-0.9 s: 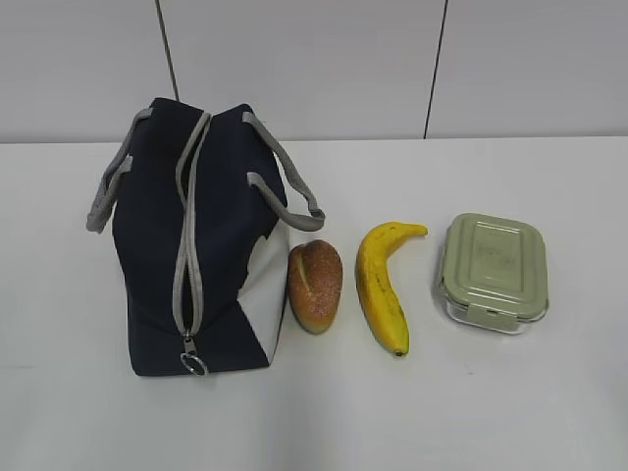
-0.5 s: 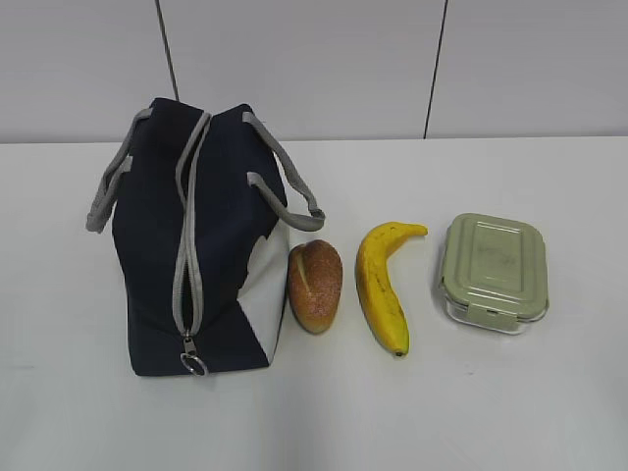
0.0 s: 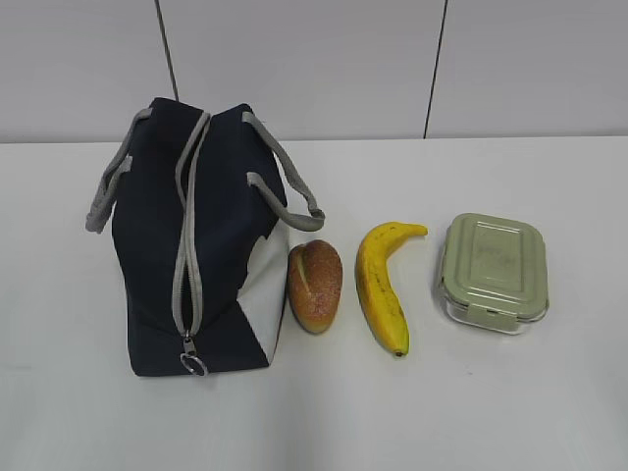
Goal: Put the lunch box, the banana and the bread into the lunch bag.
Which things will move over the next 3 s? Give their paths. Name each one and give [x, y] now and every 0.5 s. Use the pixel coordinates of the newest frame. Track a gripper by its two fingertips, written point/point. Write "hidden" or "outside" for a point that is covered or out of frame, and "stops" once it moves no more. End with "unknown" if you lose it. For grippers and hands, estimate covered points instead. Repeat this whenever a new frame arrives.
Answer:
robot's left gripper: outside outside outside outside outside/[20, 142] [89, 123]/[125, 113] [117, 146]/[159, 135]

